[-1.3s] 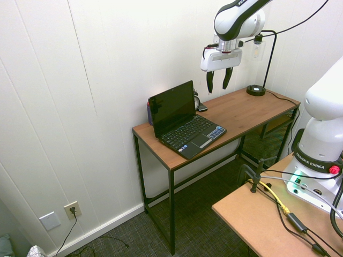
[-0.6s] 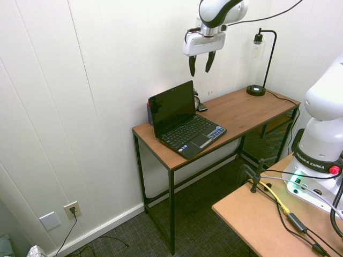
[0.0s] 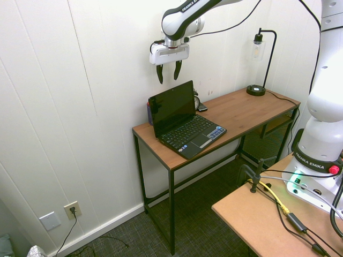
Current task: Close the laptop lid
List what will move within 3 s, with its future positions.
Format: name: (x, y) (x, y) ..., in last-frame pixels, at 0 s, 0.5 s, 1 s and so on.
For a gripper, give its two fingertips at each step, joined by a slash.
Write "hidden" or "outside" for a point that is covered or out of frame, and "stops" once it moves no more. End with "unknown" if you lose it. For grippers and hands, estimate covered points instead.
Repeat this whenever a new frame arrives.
black laptop: (183, 122) (183, 122) (183, 122) (183, 122) (185, 123) (190, 129) (192, 133)
robot gripper: (161, 84)/(175, 80) (162, 90)/(173, 86) (164, 93)/(172, 90) (168, 92)/(171, 91) (174, 94)/(177, 93) (190, 105)/(192, 104) (203, 117)/(205, 116)

